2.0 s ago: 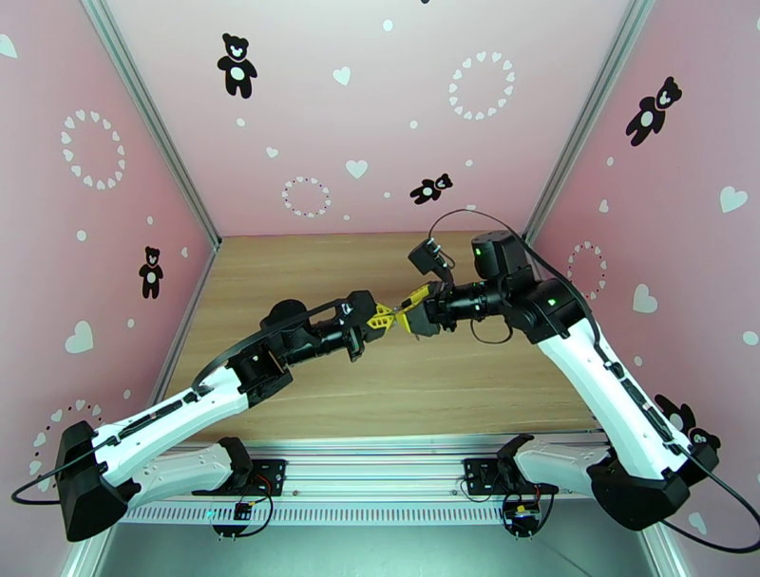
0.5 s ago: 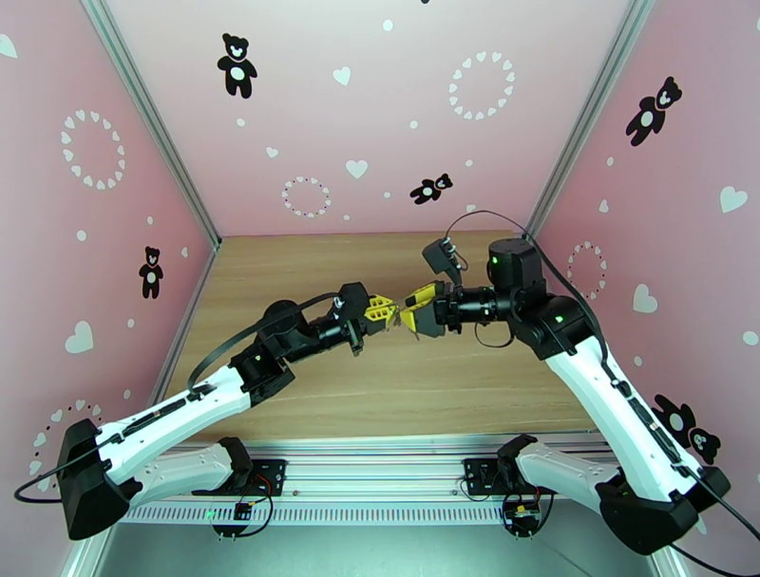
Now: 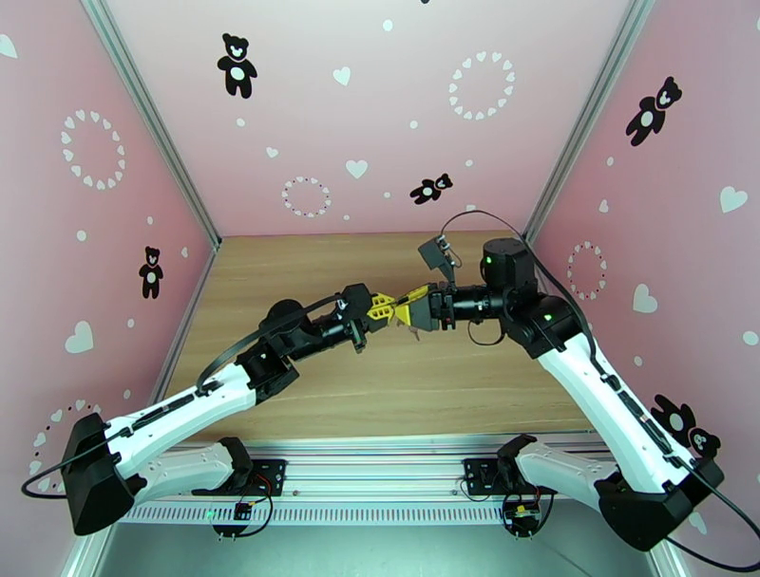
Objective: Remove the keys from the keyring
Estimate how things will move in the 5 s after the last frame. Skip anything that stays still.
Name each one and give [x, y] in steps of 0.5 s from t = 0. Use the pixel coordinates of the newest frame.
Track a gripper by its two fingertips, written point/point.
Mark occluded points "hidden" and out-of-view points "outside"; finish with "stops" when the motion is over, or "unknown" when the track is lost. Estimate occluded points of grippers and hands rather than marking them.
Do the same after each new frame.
left gripper: [398, 303]/[397, 307] [396, 297]/[395, 302] [395, 293]/[395, 298] [395, 291]/[395, 296] [394, 293]/[395, 298] [397, 298]/[397, 304] [400, 305]/[400, 311] [401, 306]/[401, 312] [403, 305]/[403, 311] [399, 305]/[401, 313] [389, 308]/[395, 325]
right gripper: [395, 302]/[393, 307] [394, 297]/[393, 300] [395, 292]/[394, 294] [397, 286]/[396, 289] [402, 282]/[402, 286] [407, 295]/[404, 306] [412, 311]/[406, 333] [410, 310]/[405, 329] [405, 305]/[403, 317] [403, 304]/[402, 309] [404, 297]/[403, 302]

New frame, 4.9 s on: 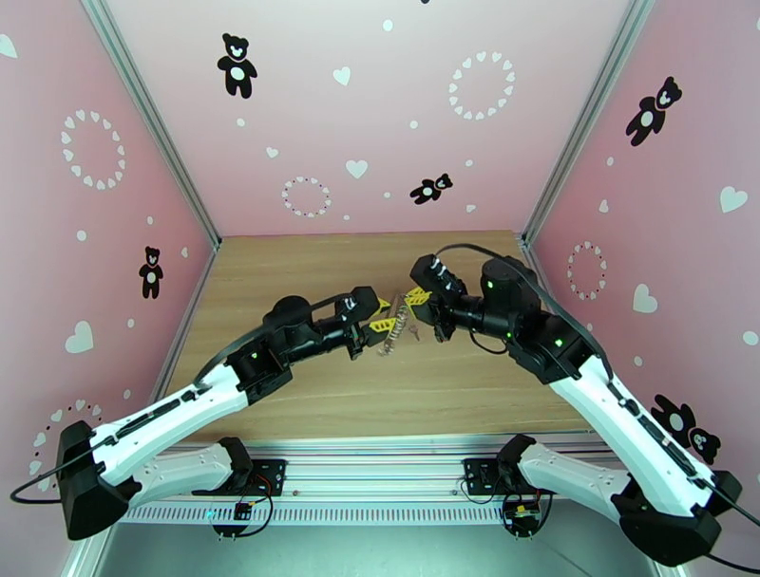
metal keyring holder with rings and keys: [393, 324] [391, 328] [394, 340] [392, 341] [385, 338] [386, 342] [394, 346] [396, 346] [395, 340] stops
left gripper: [391, 305]/[397, 322] [380, 321]/[389, 340] [384, 317]/[388, 331] [389, 316]/[390, 327] [390, 318]/[391, 327] [390, 317]/[391, 326] [393, 317]/[393, 326] [394, 314]/[394, 323] stops
right gripper: [405, 296]/[404, 300] [401, 305]/[400, 309] [398, 310]/[398, 314] [395, 312]/[395, 316] [394, 313]/[394, 316] [395, 314]/[395, 318] stops

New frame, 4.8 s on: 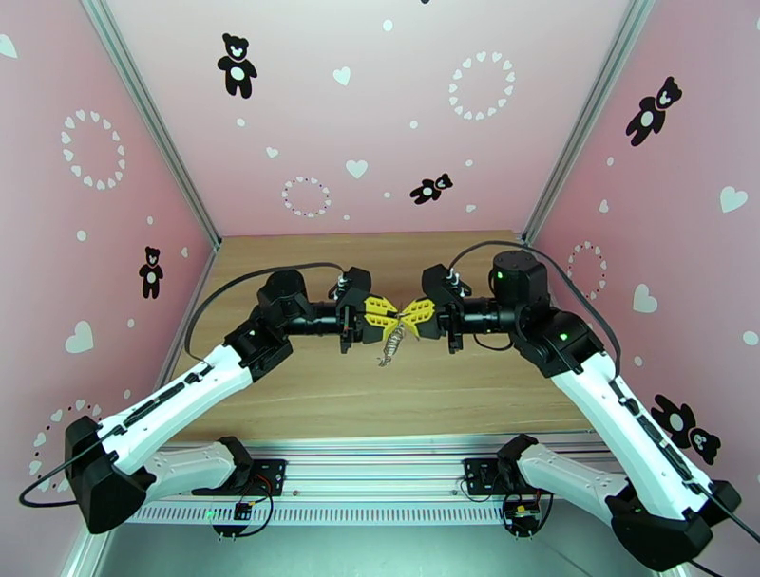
metal keyring holder with rings and keys: [393, 338] [394, 338] [395, 338] [397, 337] [387, 341] [386, 341] [386, 331] [385, 322] stops
left gripper: [398, 312]/[397, 321] [395, 313]/[394, 320] [393, 315]/[391, 320] [391, 316]/[388, 319] [389, 315]/[387, 319] [386, 312]/[385, 318] [377, 306]/[379, 319] [380, 294]/[383, 307] [384, 286]/[387, 298] stops
right gripper: [400, 313]/[400, 318] [399, 309]/[399, 316] [399, 304]/[399, 314] [398, 299]/[398, 312] [391, 307]/[392, 314] [388, 309]/[389, 312] [386, 302]/[387, 305] [387, 290]/[388, 293] [387, 284]/[388, 287] stops

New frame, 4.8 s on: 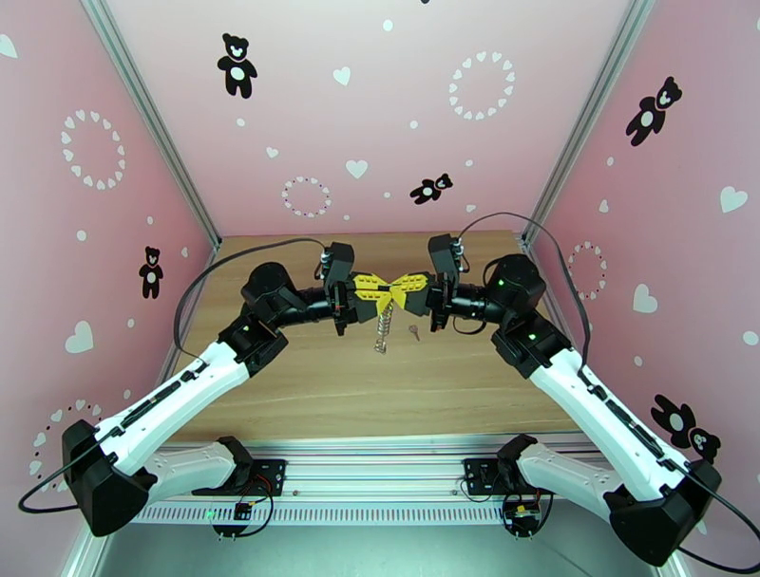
left gripper: [389, 287]/[391, 294] [388, 288]/[389, 294] [387, 290]/[387, 293] [389, 289]/[389, 293] [389, 288]/[389, 293] [389, 290]/[389, 294] [388, 290]/[388, 293] [387, 294]/[386, 297] [385, 298]/[384, 302] [386, 298]/[385, 302] [379, 307]/[381, 318]
right gripper: [389, 285]/[389, 288] [398, 285]/[396, 296] [406, 286]/[402, 304] [399, 288]/[391, 309] [397, 286]/[388, 307] [394, 288]/[388, 301] [393, 291]/[391, 297] stops

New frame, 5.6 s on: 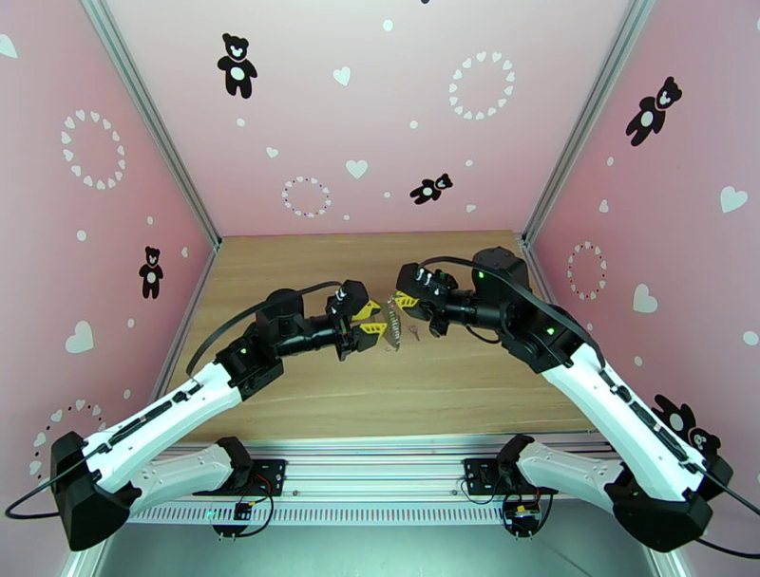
left gripper: [381, 307]/[386, 326] [383, 300]/[388, 313] [372, 295]/[387, 314] [383, 298]/[398, 313] [388, 298]/[399, 307] [388, 301]/[403, 317] [387, 304]/[402, 319] [386, 306]/[400, 320] [385, 308]/[398, 322] [389, 310]/[398, 319] [394, 311]/[398, 316]
right gripper: [394, 294]/[393, 298] [396, 297]/[395, 300] [395, 290]/[395, 293] [395, 294]/[395, 297] [395, 296]/[396, 300] [396, 298]/[398, 301] [395, 301]/[396, 305] [393, 305]/[394, 309] stops

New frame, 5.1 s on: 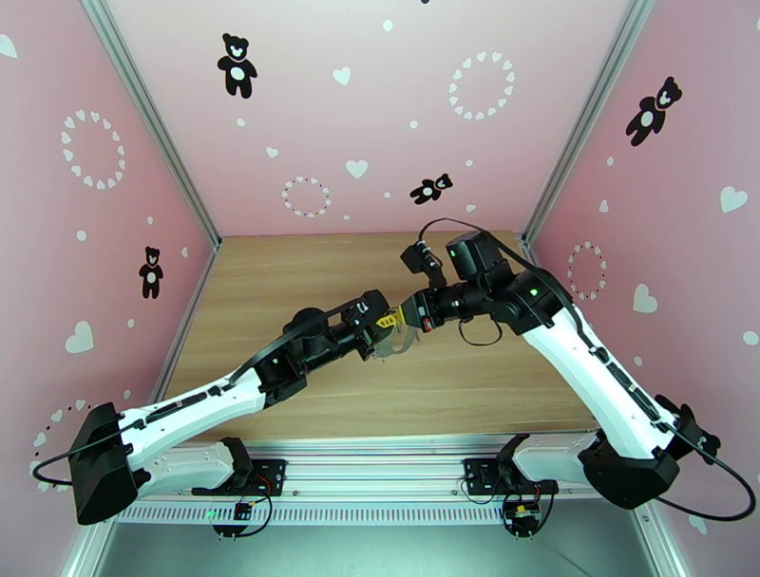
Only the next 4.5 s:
right gripper: [395, 309]/[397, 312] [397, 307]/[398, 311] [398, 305]/[399, 309] [402, 305]/[403, 309] [404, 305]/[405, 309] [402, 309]/[403, 313] [401, 313]/[401, 317] [406, 311]/[404, 320] [405, 309]/[403, 324] [399, 309]/[399, 328]

